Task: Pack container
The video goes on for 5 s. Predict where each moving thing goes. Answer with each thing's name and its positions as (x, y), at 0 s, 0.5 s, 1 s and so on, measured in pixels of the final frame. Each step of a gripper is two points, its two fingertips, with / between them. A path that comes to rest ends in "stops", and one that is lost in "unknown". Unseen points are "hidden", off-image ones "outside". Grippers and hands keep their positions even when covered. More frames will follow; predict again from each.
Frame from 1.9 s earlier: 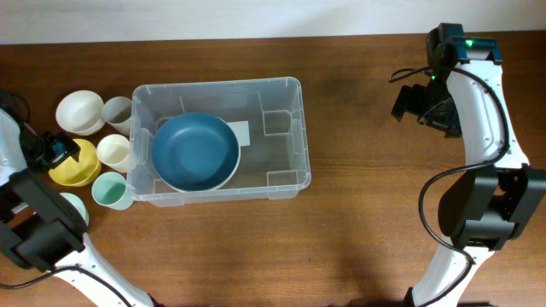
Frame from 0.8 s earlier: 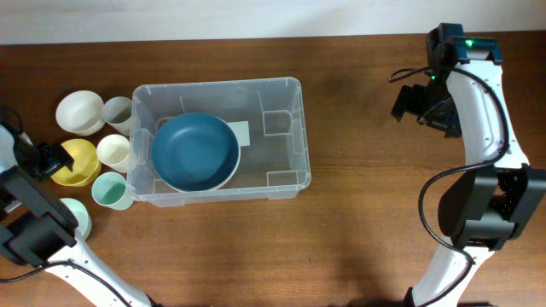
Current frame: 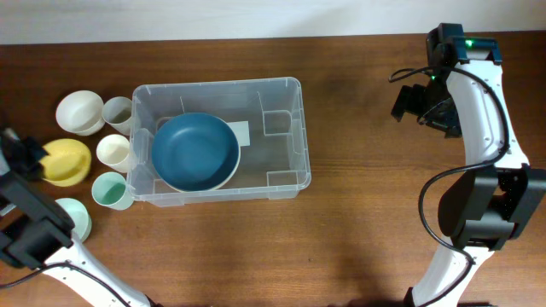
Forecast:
yellow bowl: (65, 162) (75, 98) (157, 43) (266, 83) (268, 97) (266, 120) (260, 125) stops
robot's left gripper: (44, 178)/(44, 178) outside (160, 44)/(160, 44) (245, 88)/(245, 88) (246, 101)/(246, 101) (244, 118)/(247, 118) (237, 115)/(253, 115) (156, 48)/(197, 45) (43, 105)/(80, 80) (46, 139)/(76, 111) (60, 153)/(87, 126)

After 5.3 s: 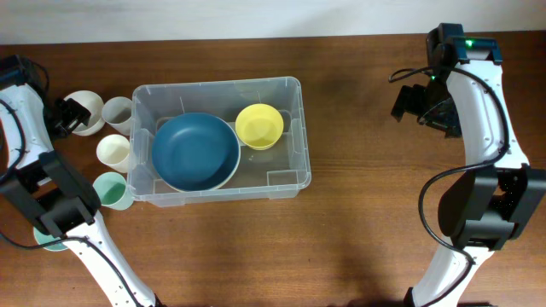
white bowl: (81, 113) (72, 118) (56, 127) (23, 102) (133, 50) (234, 75) (254, 107) (257, 122) stops
robot's left gripper: (60, 152)/(87, 125) (69, 159)/(95, 133) (73, 150)/(75, 149) (6, 131)/(6, 131) (122, 51)/(122, 51) (233, 81)/(233, 81) (232, 111)/(232, 111) (233, 116)/(237, 117) (231, 109)/(239, 109) (136, 74)/(168, 70) (6, 199)/(39, 149)

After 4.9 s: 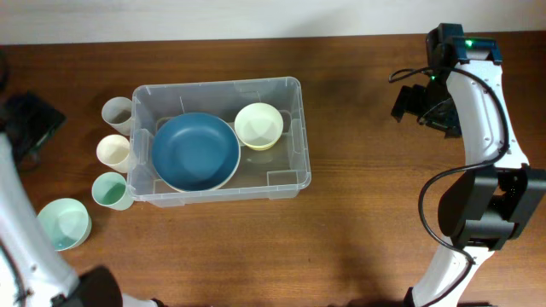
mint green bowl: (62, 224) (62, 224) (62, 224) (62, 224) (64, 224) (67, 212) (44, 169) (92, 58) (196, 90) (258, 115) (258, 123)
robot's left gripper: (13, 172)/(50, 130) (32, 250)/(46, 203) (67, 263)/(73, 220) (76, 263)/(77, 222) (79, 259)/(80, 231) (76, 242)/(76, 241) (5, 205)/(5, 205) (111, 63)/(111, 62) (230, 90)/(230, 90) (236, 109)/(237, 109) (225, 106)/(245, 110)

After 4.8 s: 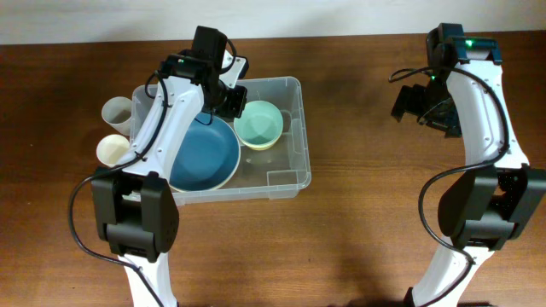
grey cup: (119, 115) hidden (119, 115) (119, 115) (120, 115) (119, 117) (68, 102) (131, 68) (219, 90) (269, 137) (268, 152)
robot's left gripper: (235, 108)/(238, 108) (206, 82)/(245, 89) (75, 88)/(120, 69) (76, 122)/(115, 102) (88, 130)/(125, 111) (104, 123)/(104, 123) (55, 117)/(55, 117) (83, 47)/(83, 47) (225, 92)/(225, 92) (254, 127)/(254, 127) (255, 138)/(255, 138)

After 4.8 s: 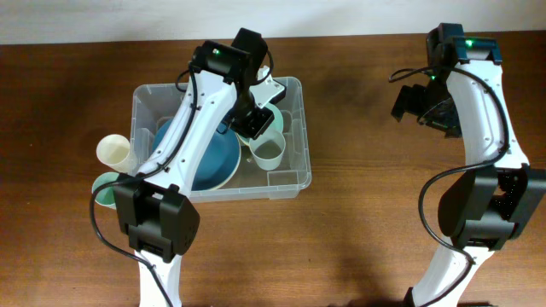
grey cup: (268, 150) (267, 156) (263, 162) (270, 165) stops
cream cup: (115, 153) (115, 153) (115, 153) (115, 153) (115, 153) (111, 150) (88, 136) (65, 123) (195, 79) (255, 136) (256, 139)
robot's left gripper: (255, 135)/(255, 135) (254, 140)/(254, 140) (244, 131)/(254, 137) (189, 75)/(235, 82) (67, 126)/(109, 101) (75, 173)/(111, 146) (102, 164)/(103, 162) (53, 136)/(54, 136) (178, 80)/(178, 80) (240, 131)/(240, 131) (241, 133)/(242, 134)

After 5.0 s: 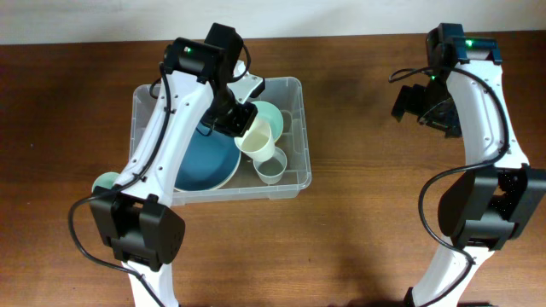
cream cup: (256, 139) (258, 143) (265, 153) (270, 160) stops
mint green cup: (113, 191) (113, 191) (113, 191) (113, 191) (113, 191) (113, 191) (113, 191) (113, 191) (113, 191) (154, 158) (207, 117)
robot's left gripper: (241, 133)/(242, 134) (245, 137)/(245, 137) (254, 141)/(255, 141) (247, 138)/(264, 146) (192, 100)/(222, 104) (68, 144)/(100, 123) (50, 219)/(72, 184) (76, 221)/(95, 188) (93, 226)/(110, 199) (95, 205)/(95, 205) (111, 79)/(112, 78)

